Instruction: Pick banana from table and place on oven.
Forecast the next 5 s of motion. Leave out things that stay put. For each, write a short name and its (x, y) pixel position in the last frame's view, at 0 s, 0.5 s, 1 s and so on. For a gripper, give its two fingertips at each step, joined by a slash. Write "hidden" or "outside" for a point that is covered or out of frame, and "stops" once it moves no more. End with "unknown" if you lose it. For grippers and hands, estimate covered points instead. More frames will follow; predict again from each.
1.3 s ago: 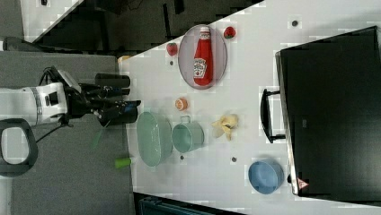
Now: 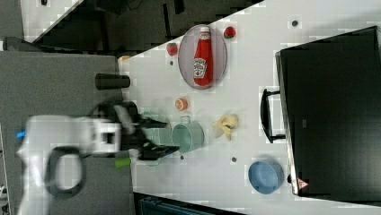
peeled yellow toy banana: (226, 125) (226, 125) (226, 125) (227, 124) (228, 124) (201, 124) (168, 124) (157, 126) (202, 128) (271, 129) (312, 128)
black robot gripper: (167, 125)/(179, 148) (190, 122)/(203, 143) (212, 119)/(225, 137) (218, 119)/(227, 131) (224, 119)/(229, 125) (196, 119)/(202, 125) (163, 119)/(169, 126) (151, 120)/(158, 128) (196, 121)/(204, 130) (266, 121)/(274, 133) (294, 121)/(306, 136)

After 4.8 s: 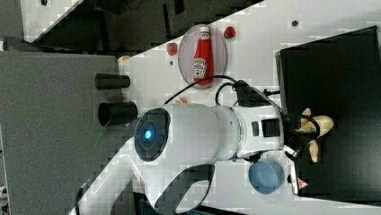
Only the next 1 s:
peeled yellow toy banana: (313, 129) (311, 125) (310, 120)
black robot gripper: (308, 121)/(316, 134) (272, 121)/(291, 140) (236, 121)/(266, 145)

